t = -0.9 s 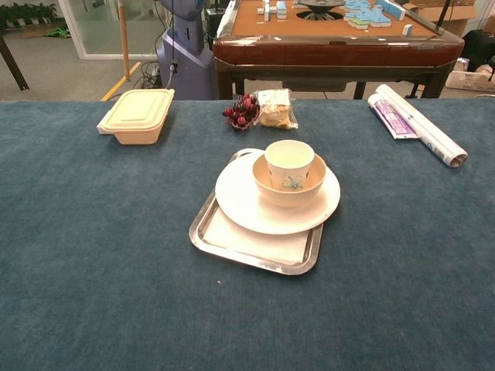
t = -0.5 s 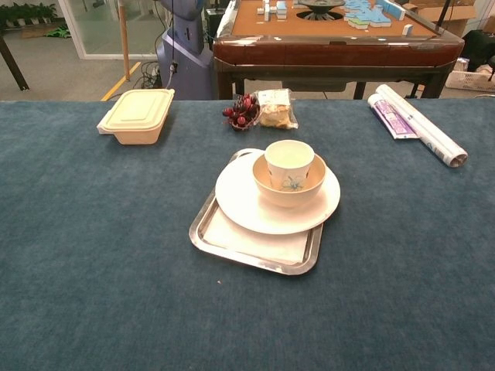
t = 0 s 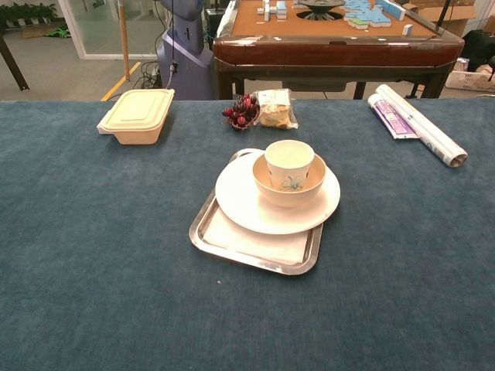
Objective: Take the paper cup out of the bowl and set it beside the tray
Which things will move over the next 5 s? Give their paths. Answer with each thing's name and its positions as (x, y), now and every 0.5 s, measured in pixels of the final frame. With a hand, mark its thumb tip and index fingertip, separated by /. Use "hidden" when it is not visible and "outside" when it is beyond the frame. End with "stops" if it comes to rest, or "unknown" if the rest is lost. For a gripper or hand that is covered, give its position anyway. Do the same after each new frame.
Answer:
white paper cup with blue flower print: (289, 169) (289, 169) (289, 169) (289, 169) (289, 169) (289, 169) (289, 169) (290, 169) (285, 159) (305, 134) (363, 138)
five-fingered robot hand: outside outside (483, 157)/(448, 101) (420, 152)/(382, 98) (358, 159)/(320, 106) (318, 169)/(283, 119) (301, 178)/(269, 133) (294, 182)/(274, 149) (288, 170)/(272, 138) (309, 146)/(290, 110) (371, 150)/(345, 112)

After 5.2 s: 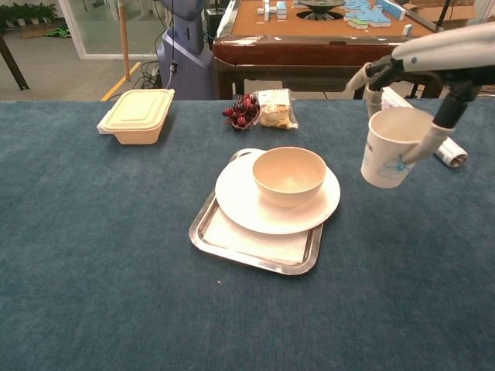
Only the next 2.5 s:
white paper cup with blue flower print: (395, 147) (426, 188) (405, 207) (397, 210) stops
five-fingered robot hand: (405, 160)/(375, 121) (435, 202)/(407, 166) (413, 221)/(382, 182) (416, 213)/(364, 157) (463, 167)/(405, 96) outside

